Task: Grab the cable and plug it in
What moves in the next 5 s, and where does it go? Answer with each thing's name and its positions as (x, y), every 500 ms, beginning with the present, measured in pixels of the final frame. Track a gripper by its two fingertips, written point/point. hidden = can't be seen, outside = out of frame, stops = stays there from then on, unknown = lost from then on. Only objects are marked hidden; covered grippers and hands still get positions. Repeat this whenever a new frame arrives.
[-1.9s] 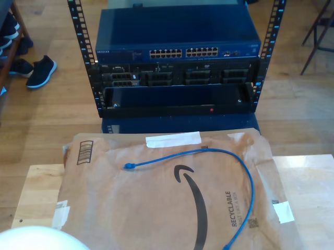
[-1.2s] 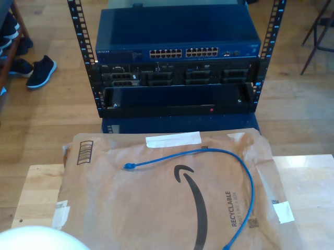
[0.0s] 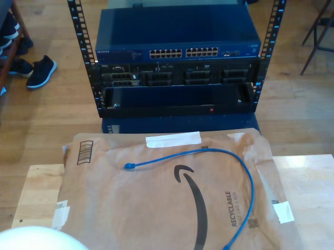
blue ethernet cable: (224, 152) (224, 152) (224, 152) (224, 152) (224, 152) (224, 152) (225, 152) (232, 160) (240, 171) (215, 164) (212, 166)
robot's left gripper: outside outside outside (20, 234)/(26, 204) (54, 210)/(57, 183) (61, 207)/(63, 179) (64, 206)/(66, 179) (88, 178)/(89, 153) (101, 138)/(105, 108) (105, 131)/(111, 102) (108, 129)/(112, 107)
robot's right gripper: outside outside outside (228, 162)/(245, 192) (162, 151)/(171, 177) (152, 153)/(158, 175) (152, 159)/(155, 170) (163, 157)/(163, 160) (178, 157)/(178, 160) (156, 135)/(156, 138) (148, 141)/(148, 144)

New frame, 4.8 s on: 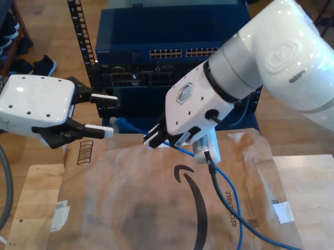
blue ethernet cable: (212, 166) (211, 166) (211, 167) (211, 167) (212, 167) (213, 167) (207, 166) (198, 165) (197, 144) (194, 145) (194, 149)
robot's left gripper: (107, 129)/(111, 104) (110, 129)/(114, 111) (111, 129)/(115, 114) (113, 128)/(115, 116) (114, 126)/(115, 118) (115, 125)/(116, 120) (116, 127)/(116, 123) (102, 119)/(104, 118) (80, 90)/(84, 90) (74, 91)/(78, 91) (73, 94)/(78, 94)
robot's right gripper: (151, 140)/(151, 143) (148, 141)/(148, 144) (149, 141)/(149, 145) (150, 141)/(150, 145) (150, 141)/(150, 144) (150, 141)/(150, 144) (150, 133)/(151, 150) (160, 53)/(160, 98) (125, 56)/(127, 109) (107, 67)/(111, 119) (101, 77)/(103, 114)

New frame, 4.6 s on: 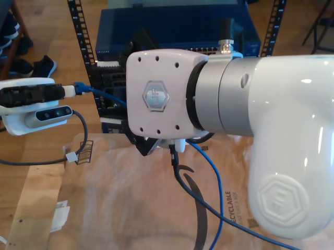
blue ethernet cable: (194, 145) (194, 150) (193, 154) (192, 156) (193, 155) (201, 152) (202, 152) (203, 152) (202, 154) (199, 155) (204, 151)
robot's left gripper: (73, 92)/(78, 92) (72, 94)/(77, 94) (70, 97)/(75, 97) (69, 98)/(75, 97) (71, 98)/(76, 98) (74, 99)/(79, 99) (74, 99)/(79, 99) (74, 99)/(80, 99) (79, 99)/(84, 99) (78, 99)/(83, 98) (70, 100)/(87, 99)
robot's right gripper: (107, 67)/(110, 116) (95, 81)/(98, 118) (90, 81)/(93, 114) (90, 84)/(92, 109) (91, 85)/(92, 102) (90, 87)/(91, 102) (90, 87)/(91, 102) (89, 88)/(90, 102) (90, 88)/(91, 102) (90, 89)/(91, 103) (90, 89)/(91, 97)

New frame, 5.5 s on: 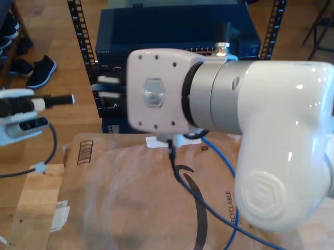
blue ethernet cable: (211, 146) (274, 131) (292, 163) (302, 175) (305, 178) (306, 180) (304, 181) (302, 181) (293, 178) (285, 176) (277, 173)
robot's left gripper: (42, 104)/(69, 102) outside/(10, 207) outside outside outside outside outside stops
robot's right gripper: (110, 82)/(111, 90) (216, 54)/(215, 60) (253, 68)/(252, 73) (246, 104)/(246, 108) (242, 112)/(242, 116) (250, 115)/(250, 119) (251, 118)/(251, 122) (238, 119)/(239, 123) (222, 122)/(222, 126) (216, 126)/(217, 130) (204, 120)/(205, 124)

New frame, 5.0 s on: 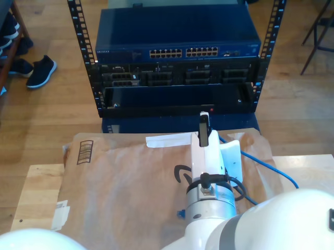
blue ethernet cable: (277, 173) (284, 172) (283, 170) (273, 167) (262, 154) (256, 144) (256, 142) (256, 140) (257, 137) (255, 134) (255, 131)
robot's right gripper: (204, 120)/(205, 124) (223, 123)/(223, 127) (240, 106)/(240, 110) (231, 87)/(231, 91) (221, 71)/(220, 75) (220, 68)/(219, 72) (223, 70)/(222, 74) (226, 63)/(225, 66) (218, 58)/(217, 62) stops

